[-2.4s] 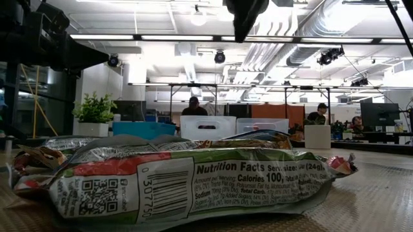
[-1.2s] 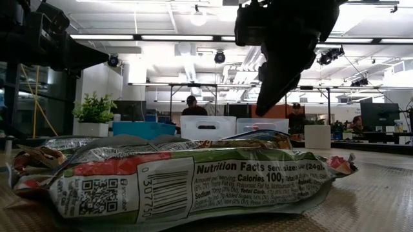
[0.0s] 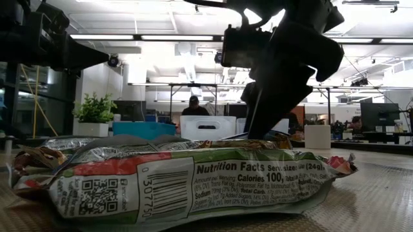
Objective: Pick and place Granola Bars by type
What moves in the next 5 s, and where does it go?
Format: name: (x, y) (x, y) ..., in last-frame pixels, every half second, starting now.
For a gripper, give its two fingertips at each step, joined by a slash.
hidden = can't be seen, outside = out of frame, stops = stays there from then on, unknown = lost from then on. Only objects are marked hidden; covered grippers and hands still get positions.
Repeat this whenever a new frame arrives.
blue and orange granola bar: (254, 140) (254, 140) (254, 140) (253, 140) (234, 131) (199, 84) (164, 38) (195, 35) (241, 42) (263, 81) (266, 108)
robot's right gripper: (250, 142)/(244, 145) (251, 145)/(244, 146) (252, 155)/(246, 154) (249, 155)/(248, 155) (236, 142)/(237, 145) (199, 86)/(201, 96) (158, 26)/(159, 39) (158, 10)/(158, 19) (213, 41)/(216, 45) (258, 85)/(263, 87) (251, 116)/(256, 118)

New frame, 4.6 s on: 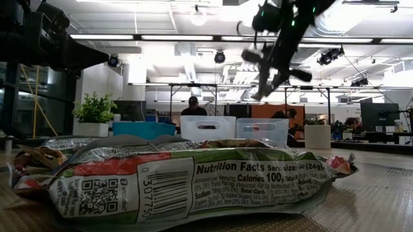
blue and orange granola bar: (266, 91) (266, 113) (264, 124) (262, 136) (261, 139) (261, 139) (261, 139) hidden hidden hidden hidden
robot's right gripper: (258, 95)/(263, 97) (252, 118)/(257, 120) (247, 111)/(255, 116) (222, 57)/(227, 66) (222, 47)/(226, 57) (252, 69)/(255, 79) (249, 122)/(254, 129) (237, 141)/(246, 147) (230, 159)/(240, 162) (226, 165)/(235, 164) (233, 167)/(237, 164)

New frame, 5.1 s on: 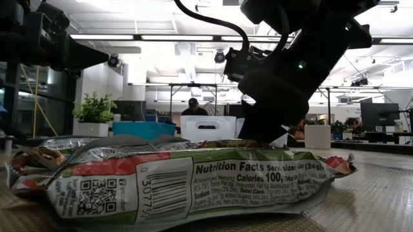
silver-gray granola bar: (259, 144) (257, 140) (242, 128) (208, 106) (189, 84) (173, 63) (161, 61) (154, 86) (153, 107) (152, 117) hidden
robot's right gripper: (234, 166)/(237, 164) (231, 162)/(232, 161) (221, 145)/(223, 145) (196, 116)/(197, 116) (157, 49)/(158, 50) (159, 34)/(160, 35) (156, 70)/(157, 71) (144, 91)/(145, 91) (152, 110)/(153, 111) (149, 110)/(153, 113) (142, 104)/(148, 109)

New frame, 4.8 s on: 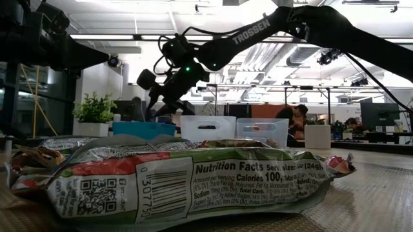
blue and silver granola bar: (290, 162) (290, 162) (290, 162) (290, 162) (290, 162) (290, 162) (290, 162) (290, 162) (290, 162) (286, 150) (284, 150)
robot's right gripper: (148, 109)/(153, 113) (128, 78)/(133, 83) (149, 47)/(154, 52) (186, 24)/(188, 32) (212, 3)/(215, 14) (253, 59)/(254, 67) (243, 131)/(246, 136) (223, 126)/(228, 134) (208, 130)/(215, 135) (213, 166)/(219, 166) (220, 182)/(224, 175)

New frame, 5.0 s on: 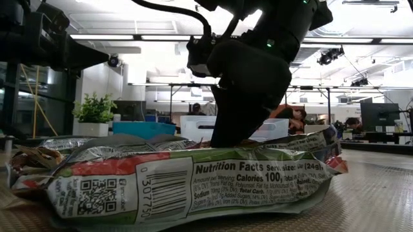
brown and white granola bar: (234, 148) (234, 148) (219, 127) (210, 52) (228, 60) (252, 93) (256, 117) (256, 133) stops
robot's right gripper: (220, 182)/(224, 175) (212, 174)/(214, 171) (198, 133)/(201, 133) (190, 54)/(195, 57) (219, 60)/(223, 62) (244, 96)/(248, 96) (246, 123)/(250, 124) (248, 131)/(253, 131) (249, 117)/(258, 118) (236, 73)/(244, 78) (223, 32)/(228, 42)

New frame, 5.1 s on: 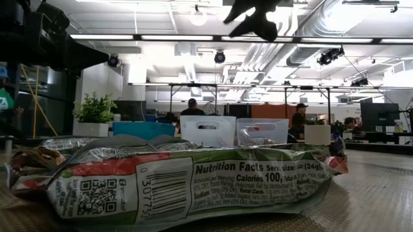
blue and silver granola bar: (284, 156) (284, 156) (284, 156) (284, 156) (284, 156) (284, 156) (282, 155) (260, 133) (211, 80) (161, 27) (174, 31)
robot's right gripper: (223, 25)/(227, 36) outside/(250, 11) (293, 93)/(289, 101) (268, 122)/(268, 128) (252, 163)/(255, 160) (250, 183)/(256, 176) (252, 183)/(255, 178) (243, 156)/(245, 156) (194, 90)/(197, 93) (146, 25)/(148, 29) (168, 31)/(170, 34)

